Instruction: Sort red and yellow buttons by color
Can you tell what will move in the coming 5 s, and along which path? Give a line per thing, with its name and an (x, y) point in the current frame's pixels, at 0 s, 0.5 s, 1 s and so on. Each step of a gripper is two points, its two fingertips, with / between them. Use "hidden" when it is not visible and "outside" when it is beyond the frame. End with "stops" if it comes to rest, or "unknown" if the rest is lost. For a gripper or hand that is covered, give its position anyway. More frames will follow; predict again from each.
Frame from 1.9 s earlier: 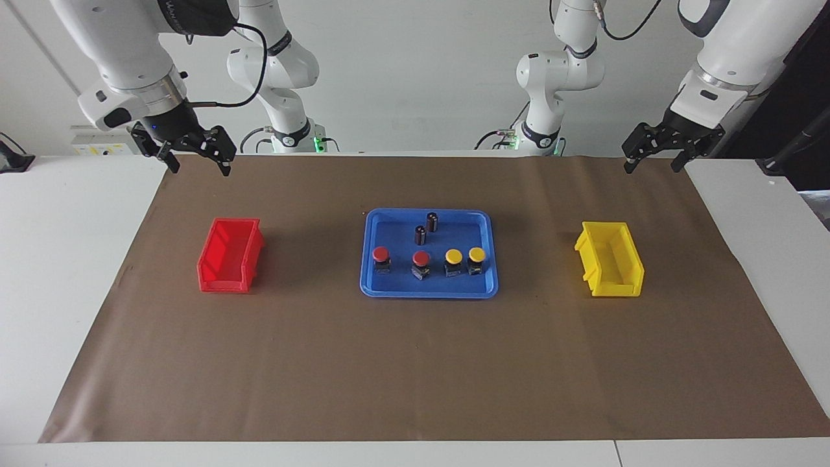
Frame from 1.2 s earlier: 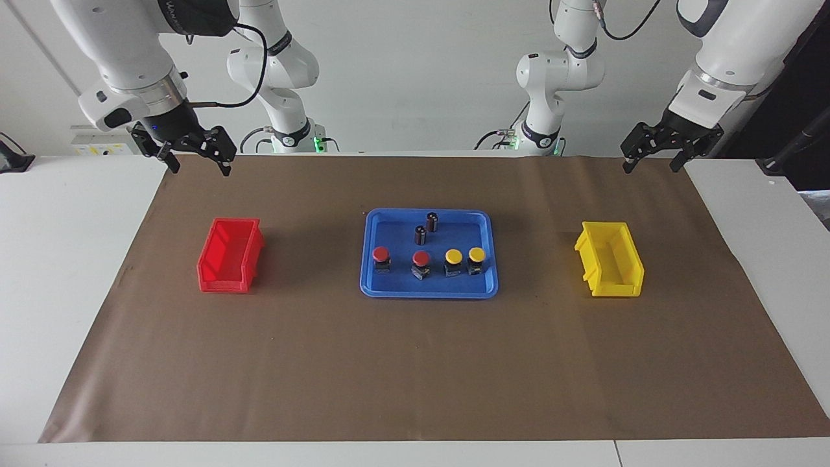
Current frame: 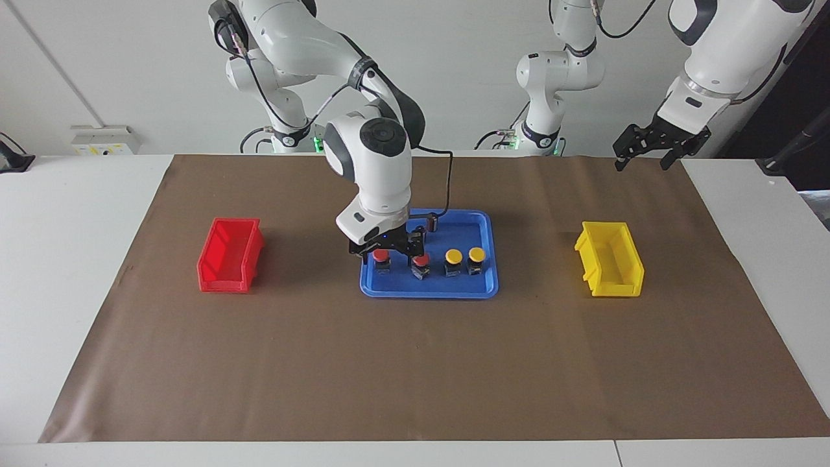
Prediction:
red push button: (381, 259) (381, 259) (381, 259) (360, 255) (282, 241) (226, 233) (224, 241) (233, 241) stops
yellow push button: (476, 261) (476, 261) (476, 261) (476, 261) (476, 261) (476, 261) (476, 261) (477, 260) (509, 244) (581, 240) (614, 244)
robot's left gripper: (621, 167)/(663, 166) (621, 170)/(662, 168) (619, 169)/(660, 167) (618, 174)/(659, 172) (523, 218)/(559, 213) (472, 252)/(499, 247) (466, 254)/(493, 249) (466, 258)/(490, 254) (492, 247)/(507, 244) (582, 232)/(600, 232) (621, 241)/(637, 240)
robot's right gripper: (366, 261)/(406, 263) (365, 261)/(401, 262) (366, 259)/(395, 260) (371, 259)/(387, 259) (307, 246)/(325, 247) (208, 234)/(227, 232) (211, 239)/(229, 237) (224, 244)/(241, 243) (222, 243)/(241, 241) (212, 230)/(243, 226) (347, 235)/(382, 236)

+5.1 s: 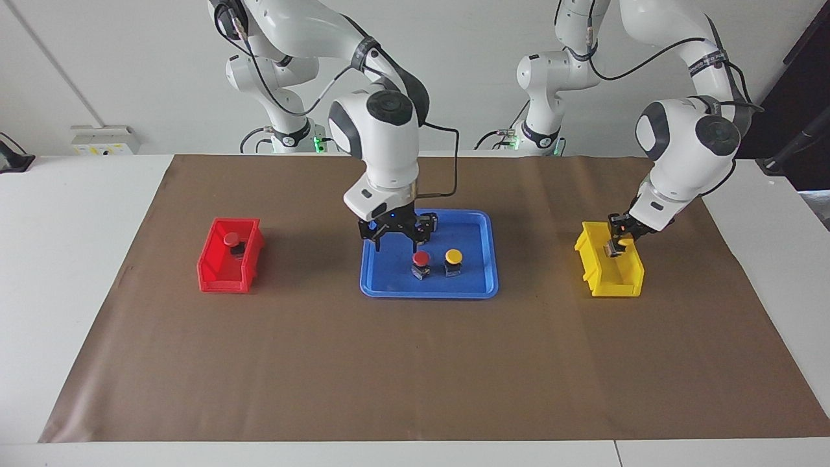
red push button: (420, 265) (420, 265) (420, 265) (418, 265) (390, 264) (285, 250) (234, 257) (218, 258) (224, 260) stops
yellow push button: (453, 262) (453, 262) (453, 262) (453, 262) (453, 262) (453, 262) (453, 262) (453, 261) (492, 254) (557, 254) (623, 264)
robot's left gripper: (617, 241)/(633, 239) (603, 247)/(617, 246) (600, 248)/(621, 247) (620, 224)/(660, 223) (600, 197)/(645, 196) (465, 246)/(502, 242) (445, 262)/(479, 256) (443, 266)/(464, 262) (467, 256)/(481, 253) (595, 257)/(611, 257) (629, 265)/(644, 266)
robot's right gripper: (373, 246)/(407, 247) (407, 268)/(438, 270) (405, 266)/(434, 268) (408, 263)/(432, 265) (393, 267)/(409, 269) (249, 240)/(269, 240) (197, 259)/(216, 257) (207, 256)/(225, 254) (210, 260)/(227, 258) (215, 263)/(232, 261) (206, 257)/(232, 254)

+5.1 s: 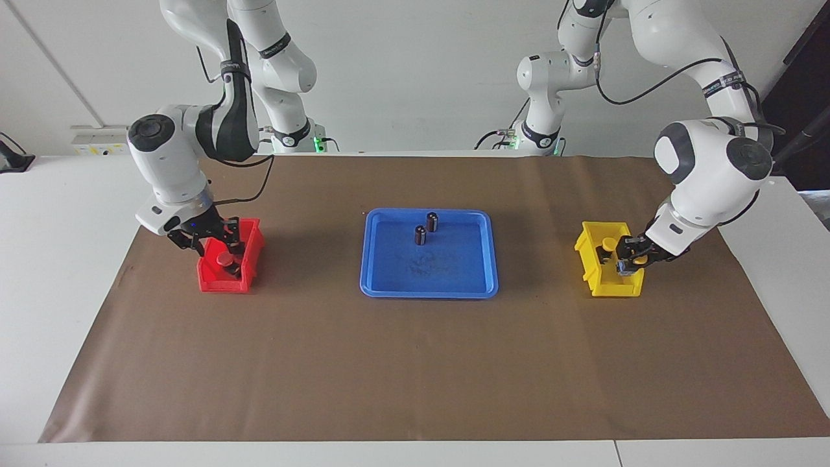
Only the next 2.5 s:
robot's left gripper: (627, 264)/(642, 265) (616, 264)/(631, 264) (611, 269)/(626, 270) (613, 270)/(637, 271) (627, 250)/(668, 253) (636, 192)/(683, 196)
robot's right gripper: (203, 254)/(230, 251) (173, 200)/(218, 196) (146, 164)/(196, 162) stops

